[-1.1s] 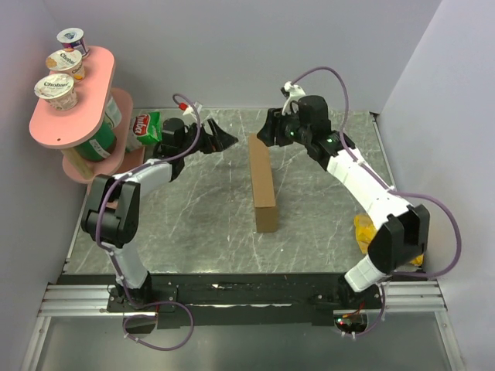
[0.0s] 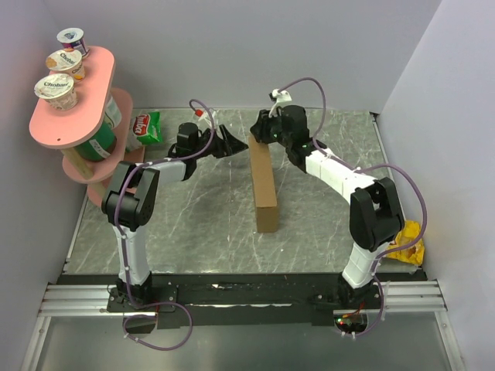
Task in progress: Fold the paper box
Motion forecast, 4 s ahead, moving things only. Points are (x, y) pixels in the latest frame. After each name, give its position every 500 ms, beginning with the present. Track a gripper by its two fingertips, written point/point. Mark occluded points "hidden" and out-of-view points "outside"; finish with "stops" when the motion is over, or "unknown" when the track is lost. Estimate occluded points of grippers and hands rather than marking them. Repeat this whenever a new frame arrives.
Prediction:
brown cardboard box: (263, 184) (265, 186) (266, 187) (267, 190) (267, 190) (266, 191) (265, 192) (260, 202) (254, 211)
robot's left gripper: (238, 148)/(248, 146) (240, 149)/(249, 148) (241, 146)/(250, 145) (242, 147)/(251, 145) (243, 147)/(252, 146) (241, 147)/(251, 145) (225, 161)/(235, 158) (195, 150)/(211, 147) (182, 172)/(202, 168)
robot's right gripper: (250, 129)/(258, 127) (249, 130)/(257, 128) (251, 131)/(254, 130) (251, 136)/(254, 135) (250, 138)/(253, 137) (244, 140)/(247, 139) (245, 139)/(249, 138) (230, 149)/(235, 148) (213, 168)/(235, 161)

